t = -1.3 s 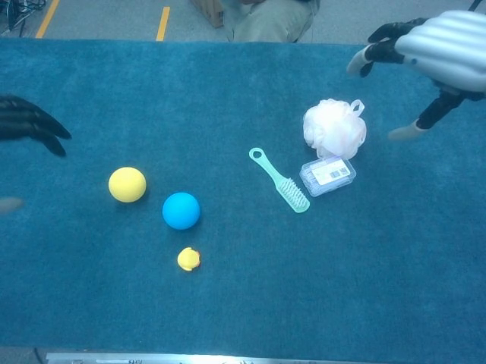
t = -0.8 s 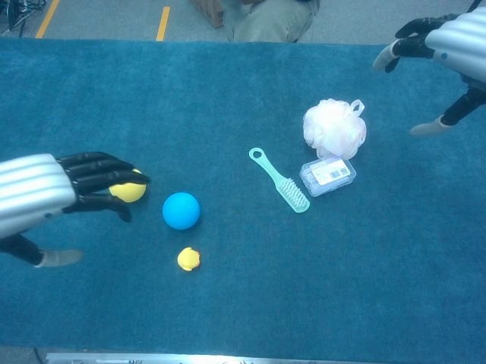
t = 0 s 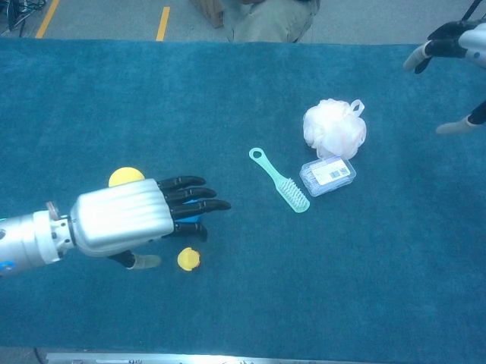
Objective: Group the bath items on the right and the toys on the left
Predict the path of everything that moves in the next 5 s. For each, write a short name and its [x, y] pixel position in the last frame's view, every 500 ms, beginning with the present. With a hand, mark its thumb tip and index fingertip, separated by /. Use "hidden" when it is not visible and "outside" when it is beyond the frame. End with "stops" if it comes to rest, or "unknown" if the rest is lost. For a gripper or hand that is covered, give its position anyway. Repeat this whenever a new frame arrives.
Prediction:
yellow rubber duck: [189, 259] [189, 259] [189, 259] [189, 259] [189, 259] [188, 259] [185, 257] [183, 256] [184, 253] stops
left robot hand: [160, 261]/[204, 240] [167, 268]/[209, 249] [171, 268]/[210, 249] [174, 266]/[206, 250] [176, 266]/[205, 252] [177, 265]/[202, 254] [176, 266]/[196, 255] [178, 268]/[195, 257] [179, 265]/[194, 254] stops
right robot hand: [437, 130]/[405, 69] [437, 133]/[406, 74] [440, 136]/[409, 78] [440, 137]/[409, 79] [441, 138]/[409, 81] [442, 140]/[411, 82] [444, 141]/[413, 83] [445, 141]/[415, 82] stops

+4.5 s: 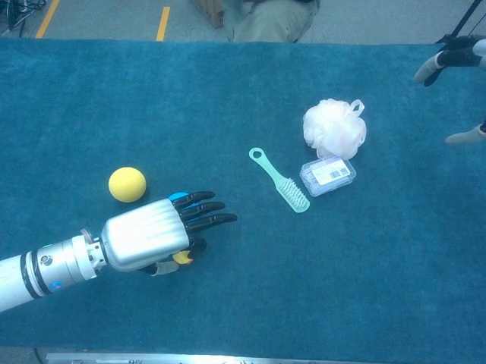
yellow rubber duck: [182, 254] [182, 251] [184, 246] [186, 242] [186, 242] [180, 243] [164, 237] [146, 222] [152, 219] [153, 215] [153, 215]
left robot hand: [179, 265]/[191, 256] [180, 262]/[192, 253] [181, 259]/[211, 242] [177, 249]/[206, 234] [176, 247]/[202, 234] [171, 248]/[193, 237] [154, 241]/[176, 230] [137, 227]/[158, 216] [132, 213]/[159, 196] [104, 174]/[134, 146] [72, 141]/[99, 101]
right robot hand: [446, 140]/[415, 81] [446, 139]/[416, 80] [452, 138]/[421, 77] [453, 137]/[423, 77] [455, 137]/[425, 77] [454, 137]/[424, 77] [451, 138]/[421, 77] [449, 140]/[418, 79] [452, 137]/[423, 75] [456, 133]/[429, 68] outside

